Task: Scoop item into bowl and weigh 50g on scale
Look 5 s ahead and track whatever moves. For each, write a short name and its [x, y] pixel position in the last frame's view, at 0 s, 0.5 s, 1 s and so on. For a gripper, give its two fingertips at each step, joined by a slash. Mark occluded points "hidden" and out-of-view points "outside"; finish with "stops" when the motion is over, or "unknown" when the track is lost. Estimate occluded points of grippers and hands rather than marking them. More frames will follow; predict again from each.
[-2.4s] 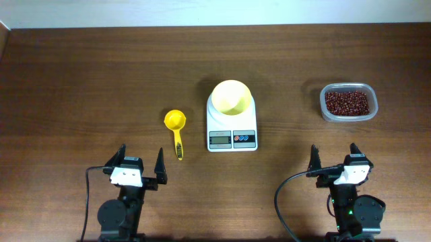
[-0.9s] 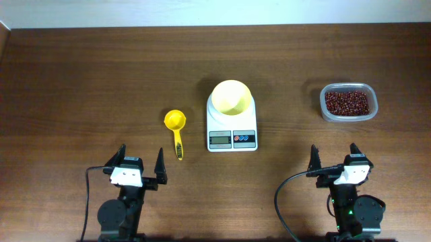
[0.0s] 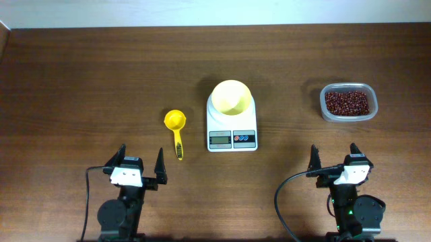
robot's left gripper: [125, 145]/[161, 149] [125, 145]/[161, 149] [125, 145]/[161, 149] [124, 146]/[160, 150] [114, 119]/[153, 122] [116, 91]/[153, 93] [125, 98]/[159, 100] [128, 102]/[161, 104] [135, 112]/[165, 112] [144, 113]/[174, 115] [145, 110]/[175, 112]

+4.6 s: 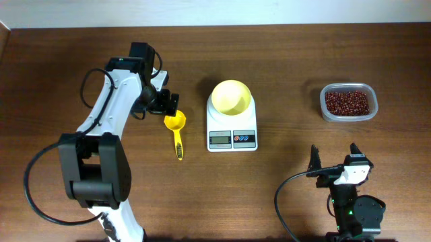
robot's left gripper: [146, 111]/[176, 114] [145, 110]/[175, 112] [146, 117]/[176, 119] [148, 119]/[177, 121] [149, 119]/[178, 122] [149, 118]/[178, 120] [151, 118]/[177, 120] [157, 119]/[172, 120] [160, 119]/[176, 120] [164, 119]/[173, 120] [167, 119]/[170, 119]

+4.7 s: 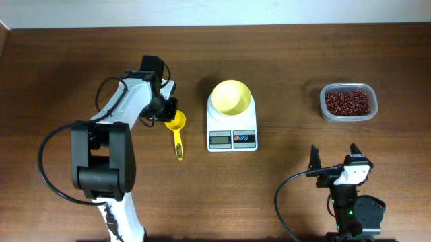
yellow measuring scoop: [176, 129] [175, 123] [174, 116] [173, 110] [181, 110] [185, 104] [192, 95] [203, 90] [220, 94] [236, 97] [246, 99]
robot's left gripper: [165, 119]/[171, 119] [168, 119]/[169, 119] [168, 122]/[168, 122] [162, 100]/[162, 100] [171, 100]/[171, 100] [171, 100]/[171, 100] [182, 100]/[182, 100] [198, 104]/[198, 104] [225, 109]/[225, 109] [231, 110]/[231, 110] [234, 109]/[234, 109]
robot's right gripper: [314, 146]/[351, 144] [314, 146]/[351, 144] [314, 146]/[351, 144] [314, 146]/[351, 144] [312, 145]/[348, 142] [319, 134]/[357, 129] [277, 98]/[290, 93] [243, 101]/[253, 103] [245, 101]/[254, 105] [247, 102]/[253, 104] [250, 102]/[252, 103]

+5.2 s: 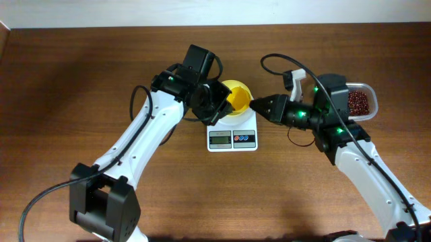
yellow measuring scoop: [246, 99] [246, 99] [247, 100] [247, 101] [246, 102] [247, 102] [257, 101] [270, 103] [304, 107] [317, 109] [319, 110]
robot's left gripper: [234, 109]/[234, 109] [234, 109]/[234, 109] [234, 110]/[234, 110] [234, 110]/[234, 110] [226, 122]/[242, 97] [219, 117]/[240, 90] [200, 102]/[230, 96] [184, 99]/[217, 97] [182, 98]/[215, 96] [197, 98]/[199, 97] [210, 115]/[210, 115]
robot's right gripper: [252, 104]/[252, 105] [250, 101]/[255, 104] [252, 99]/[255, 101] [252, 99]/[255, 100] [254, 99]/[254, 99] [254, 99]/[254, 99] [258, 101]/[258, 101] [273, 100]/[273, 100] [310, 106]/[310, 106] [319, 107]/[319, 107] [319, 107]/[319, 107]

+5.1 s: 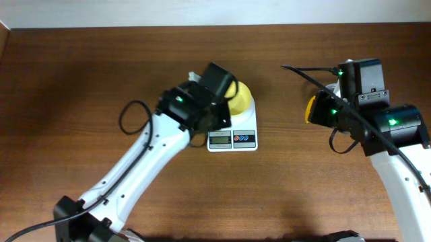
robot's left gripper: [216, 119]/[216, 119] [235, 138]/[235, 138] [234, 141]/[234, 141] [237, 138]/[237, 138] stops

